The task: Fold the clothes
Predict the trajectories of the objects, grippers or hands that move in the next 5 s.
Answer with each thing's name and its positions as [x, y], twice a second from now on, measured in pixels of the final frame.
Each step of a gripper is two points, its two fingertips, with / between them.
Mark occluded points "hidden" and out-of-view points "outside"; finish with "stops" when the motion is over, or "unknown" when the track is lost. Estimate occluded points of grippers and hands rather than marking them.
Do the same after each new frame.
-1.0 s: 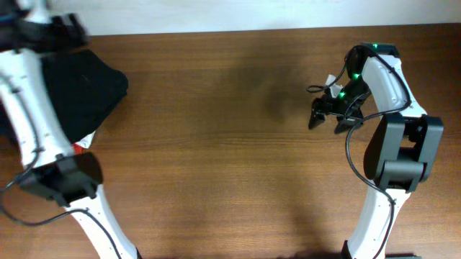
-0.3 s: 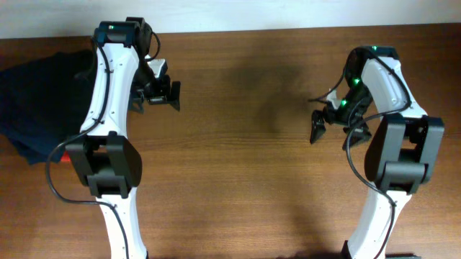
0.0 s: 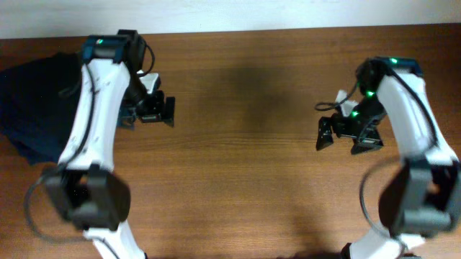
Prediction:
robot's left gripper: [138, 128]/[174, 125] [116, 132]/[160, 135] [117, 156]/[160, 159] [117, 156]/[160, 159] [117, 156]/[160, 159] [117, 156]/[160, 159] [117, 156]/[160, 159] [117, 156]/[160, 159] [106, 164]/[150, 163] [113, 169]/[155, 170] [116, 157]/[158, 160]
robot's right gripper: [319, 148]/[352, 152] [348, 147]/[394, 143] [349, 151]/[395, 148] [347, 144]/[395, 137] [332, 159]/[378, 149] [323, 156]/[364, 147] [324, 159]/[363, 152] stops

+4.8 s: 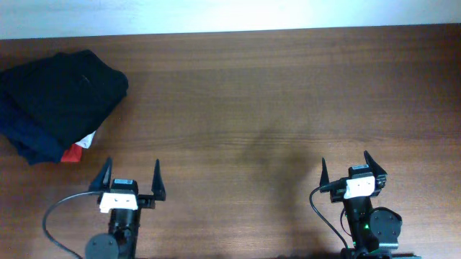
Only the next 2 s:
robot's left gripper: [113, 157]/[157, 161] [122, 163]/[161, 167] stops

